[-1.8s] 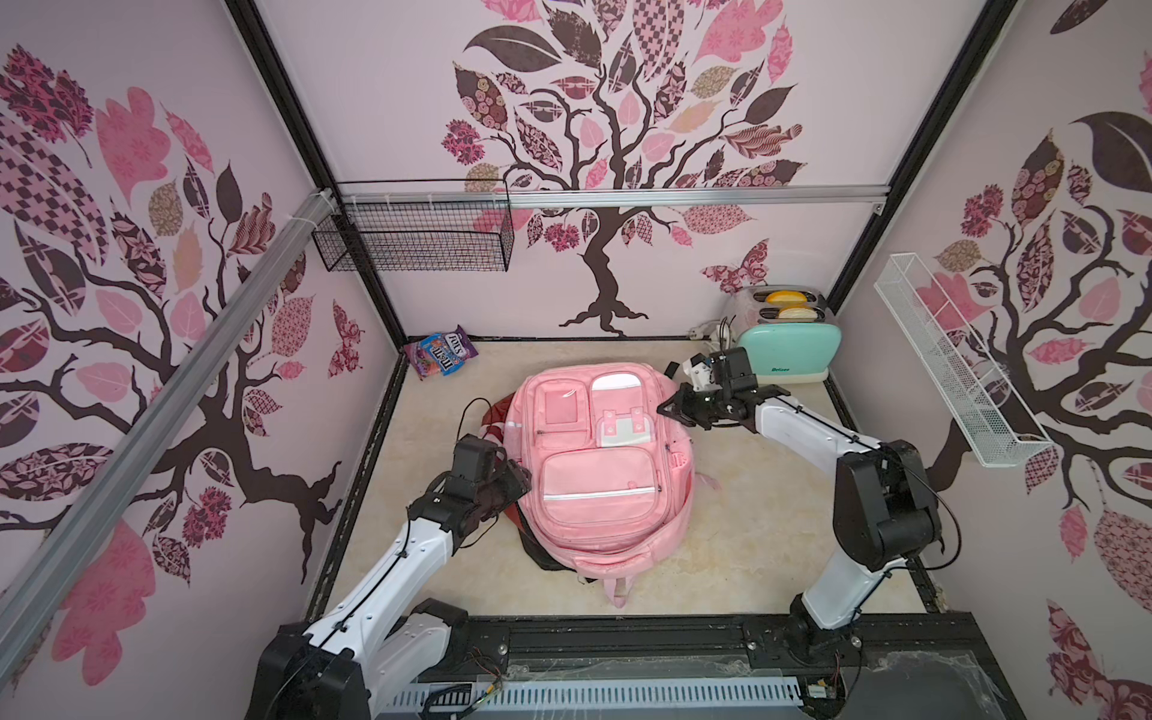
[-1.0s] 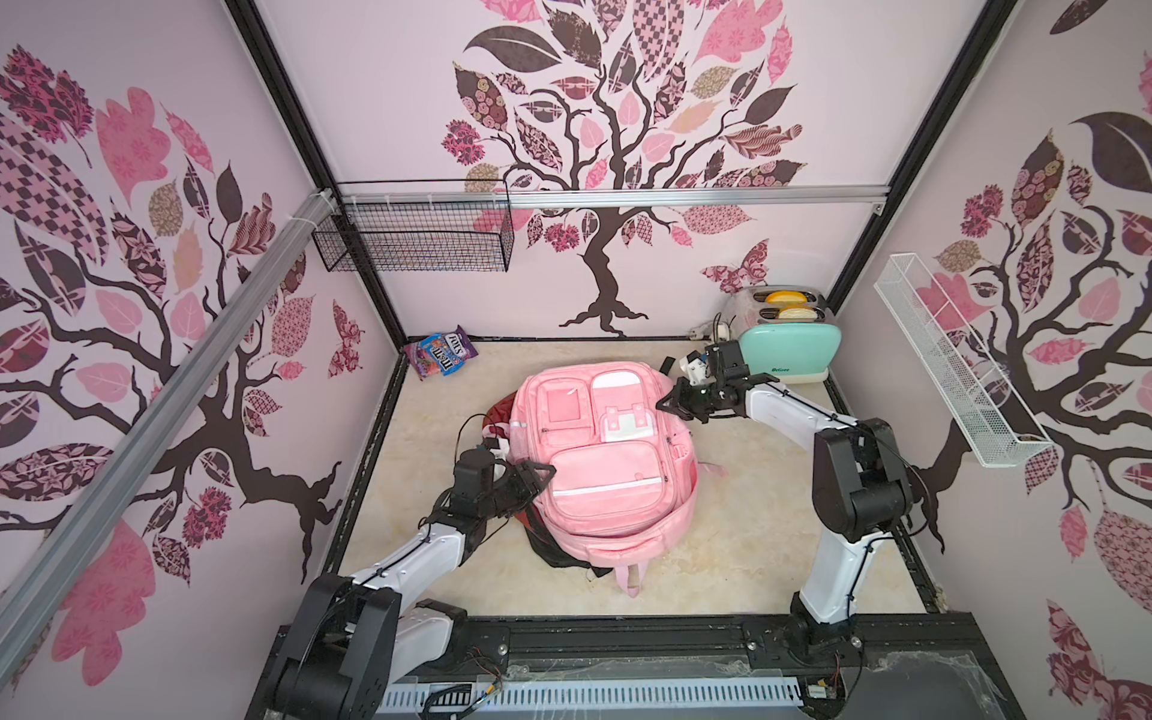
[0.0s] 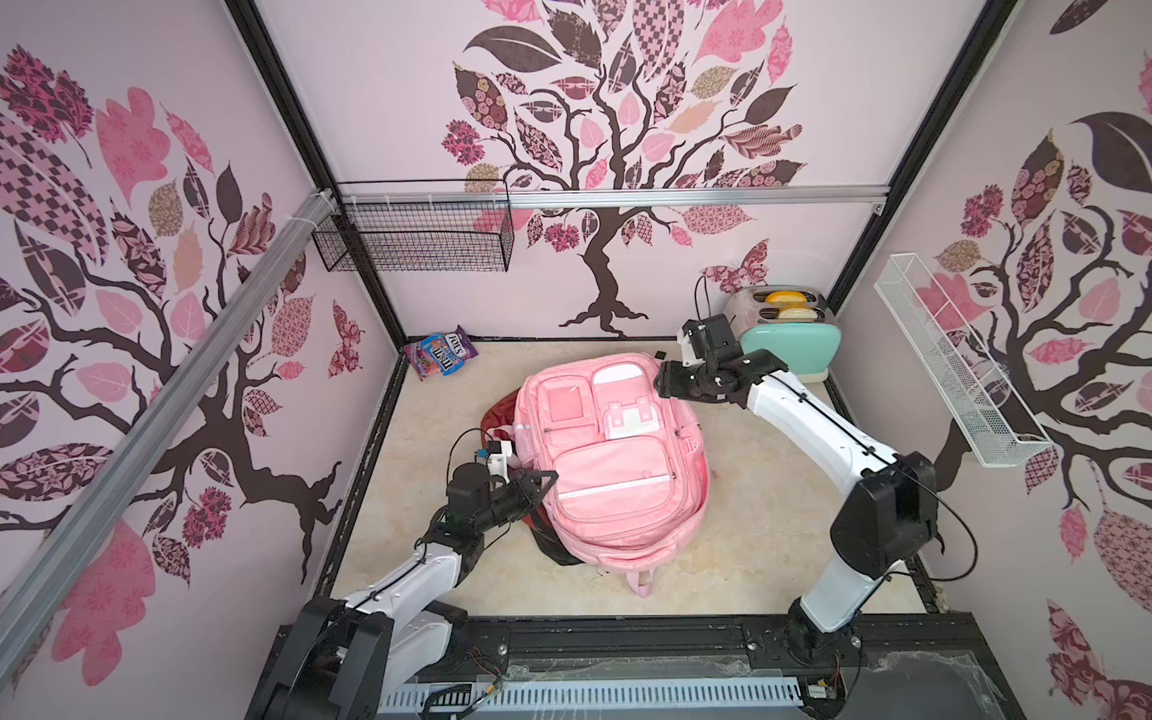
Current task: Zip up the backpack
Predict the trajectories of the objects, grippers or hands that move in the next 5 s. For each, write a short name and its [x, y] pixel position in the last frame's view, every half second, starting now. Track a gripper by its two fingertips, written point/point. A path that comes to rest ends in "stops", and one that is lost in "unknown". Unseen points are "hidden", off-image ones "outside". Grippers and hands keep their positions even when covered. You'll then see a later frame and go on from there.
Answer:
robot's right gripper: [652, 384]/[678, 387] [576, 421]/[594, 413] [551, 453]/[569, 443] [541, 442]/[560, 430] [549, 439]/[566, 426] [554, 437]/[559, 433] [563, 432]/[565, 431] [578, 431]/[580, 431] [598, 437]/[600, 437] [607, 432]/[610, 431] [649, 384]/[679, 387]

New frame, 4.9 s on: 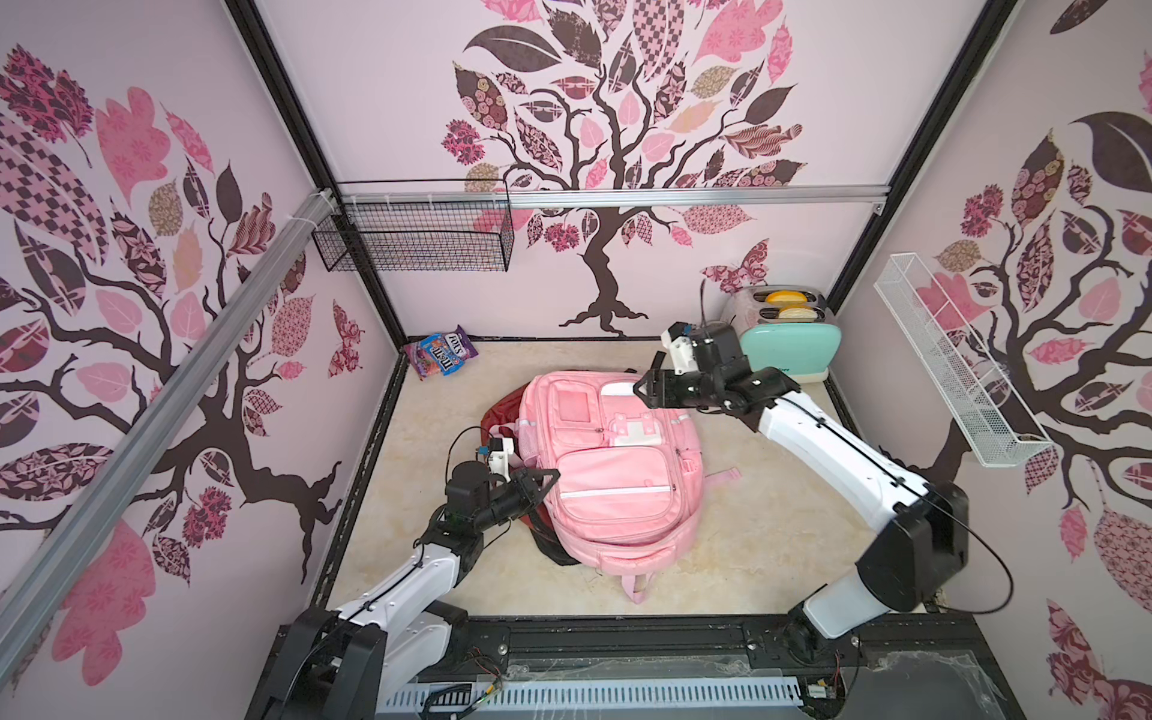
pink backpack: [610, 468] [605, 466] [601, 464] [599, 461] [596, 461] [596, 461] [601, 456] [607, 441] [586, 457] [594, 454] [599, 449]
robot's left gripper: [556, 475]/[558, 473] [547, 470]/[550, 468] [537, 463]/[541, 461] [485, 469]/[528, 446] [494, 510]/[533, 483] [510, 522]/[540, 497] [536, 505]/[539, 503] [509, 426]/[511, 424] [465, 419]/[500, 392] [482, 515]/[513, 493] [505, 462]/[508, 459]
robot's right gripper: [633, 390]/[659, 390] [699, 437]/[726, 450] [689, 442]/[712, 457] [701, 433]/[726, 447] [692, 438]/[715, 452] [678, 425]/[699, 439] [675, 414]/[676, 415] [682, 435]/[683, 436] [672, 441]/[711, 454] [656, 433]/[683, 446] [686, 420]/[689, 421]

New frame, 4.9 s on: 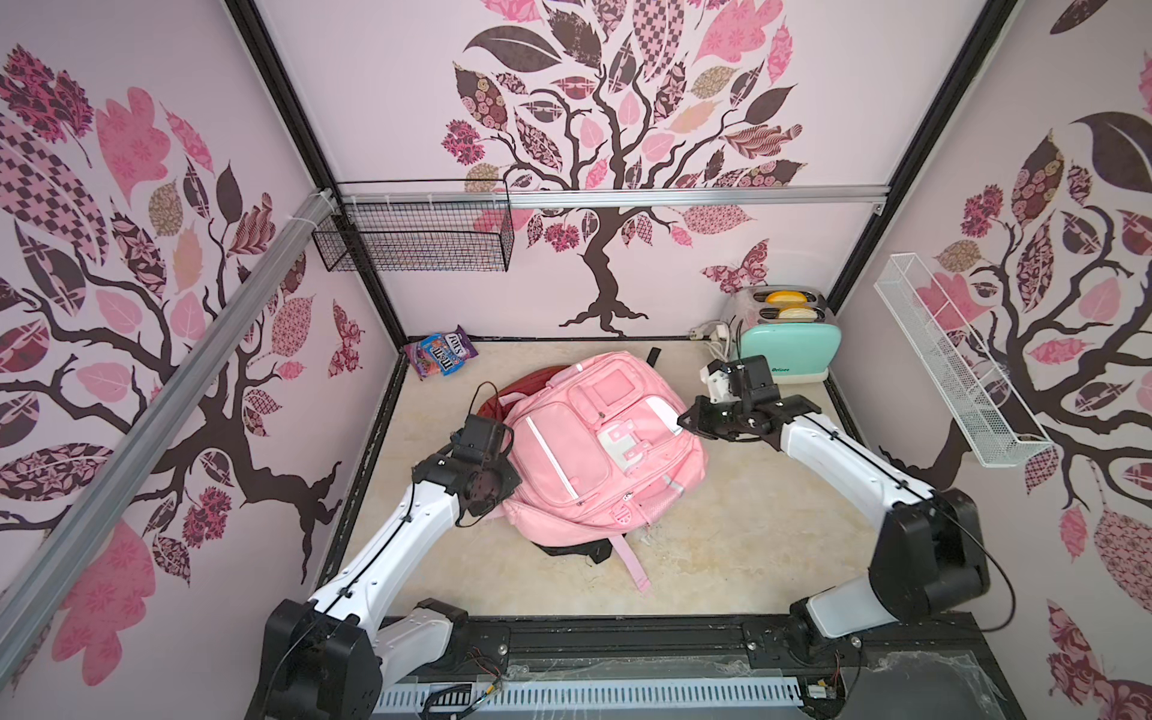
robot's left gripper: [504, 486]/[508, 484] [504, 428]/[508, 426] [479, 414]/[512, 397] [527, 507]/[560, 505] [548, 529]/[589, 533] [569, 533]/[592, 539] [555, 522]/[559, 522] [551, 510]/[553, 510] [555, 496]/[575, 496] [577, 524]/[600, 528] [590, 515]/[608, 518]
robot's right gripper: [677, 422]/[679, 423] [680, 471]/[690, 474] [677, 479]/[711, 490] [676, 507]/[711, 523] [671, 502]/[684, 509] [673, 476]/[675, 478] [688, 470]/[691, 472] [690, 480]/[692, 482] [688, 466]/[690, 468] [685, 436]/[686, 439] [684, 437]/[685, 440]

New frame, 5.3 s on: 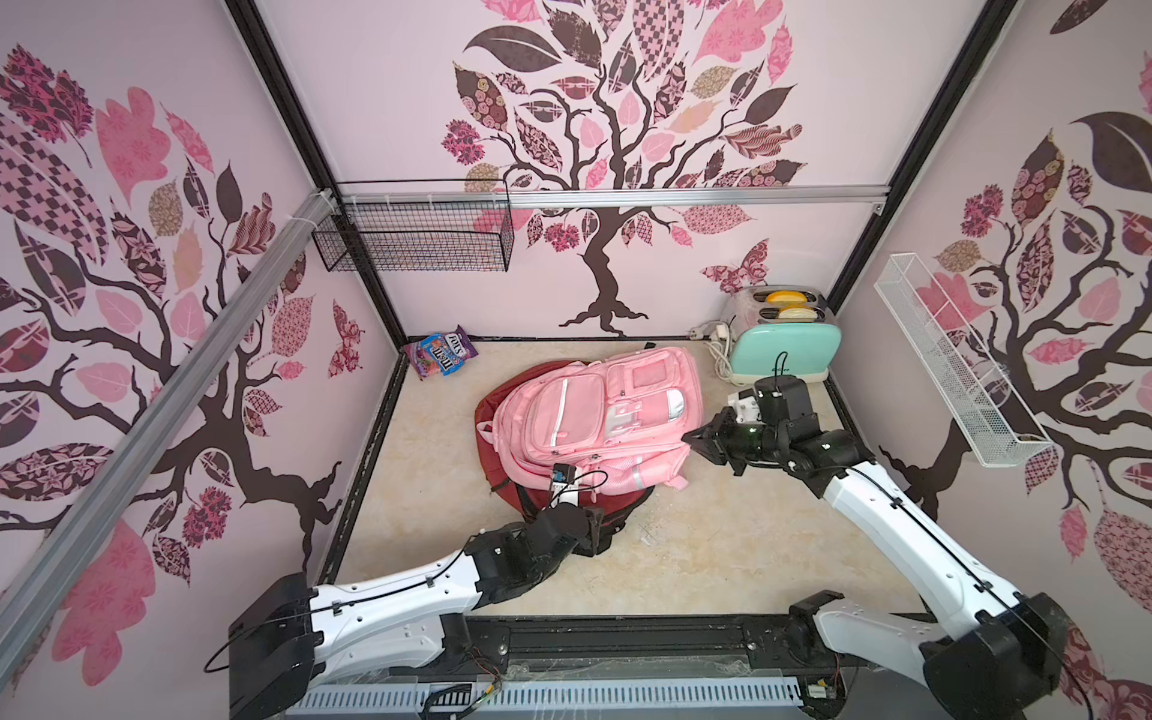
robot's left gripper: [585, 508]/[603, 511] [588, 498]/[597, 500] [590, 494]/[596, 495] [594, 493]/[596, 493] [574, 497]/[576, 497] [583, 522]/[602, 527] [588, 506]/[612, 511] [584, 494]/[606, 499] [580, 490]/[593, 492] stops

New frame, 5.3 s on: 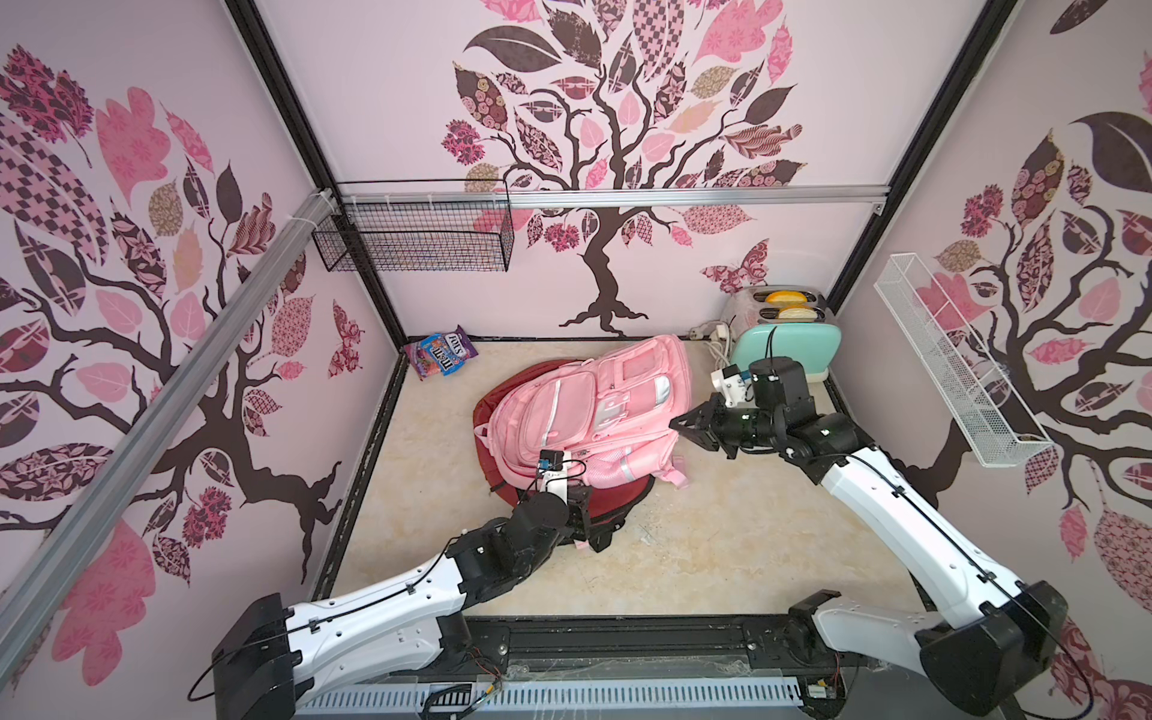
robot's left gripper: [586, 487]/[590, 488] [578, 493]/[581, 494] [584, 510]/[587, 511] [606, 517]/[609, 517] [625, 508]/[628, 508] [626, 508]/[629, 508] [605, 494]/[608, 494] [590, 502]/[593, 503] [596, 506]/[599, 507] [602, 507]/[605, 507] [612, 511]/[615, 512]
robot's right gripper: [670, 424]/[671, 426] [683, 428]/[685, 430] [682, 416]/[685, 417] [680, 426]/[700, 445] [650, 485]/[666, 508] [638, 465]/[647, 479] [644, 457]/[645, 458] [648, 451]/[649, 452] [651, 452]/[653, 454] [637, 479]/[652, 497] [631, 483]/[644, 502]

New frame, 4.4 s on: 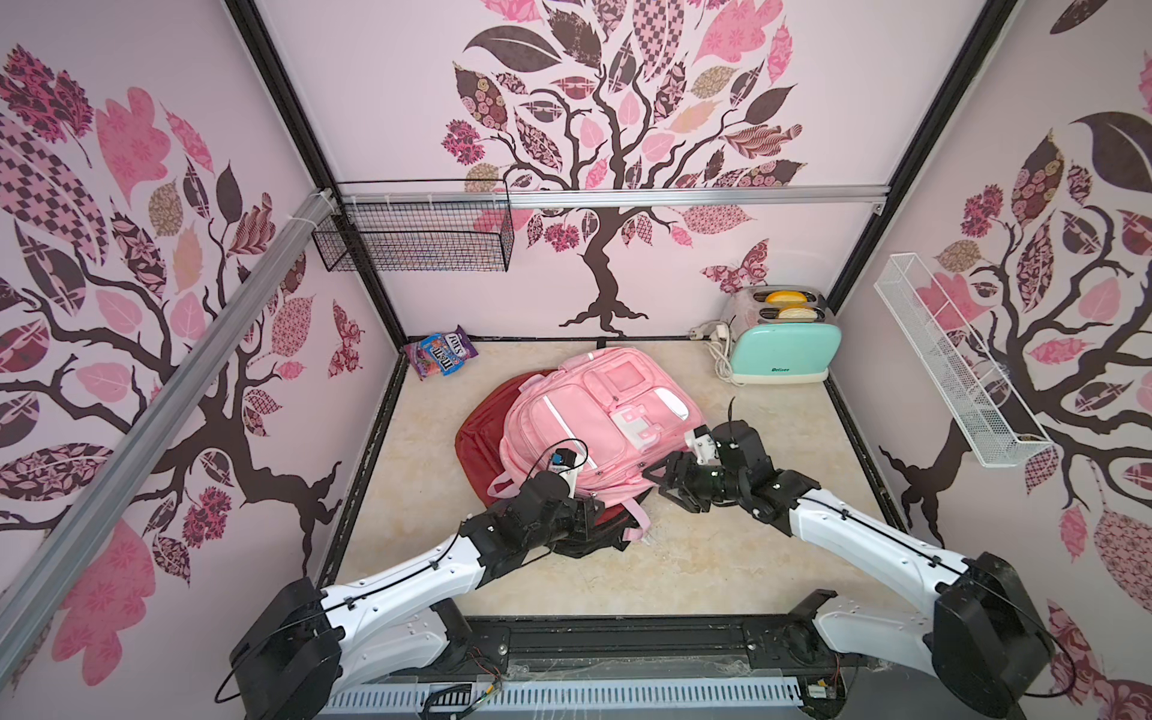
robot's left gripper: [601, 506]/[604, 507] [608, 510]/[611, 511] [613, 515]/[616, 515] [611, 520]/[614, 520] [609, 513]/[612, 514] [597, 502]/[600, 503] [590, 504]/[593, 505] [601, 506]/[604, 506] [616, 509]/[619, 509] [626, 510]/[629, 510] [627, 514]/[630, 514]
robot's right gripper: [642, 473]/[658, 490] [632, 487]/[646, 506] [625, 484]/[637, 501] [630, 494]/[631, 495] [632, 483]/[633, 483] [636, 486]/[637, 486] [633, 486]/[634, 485] [645, 471]/[647, 471] [640, 482]/[656, 498] [628, 487]/[641, 508] [627, 492]/[628, 493]

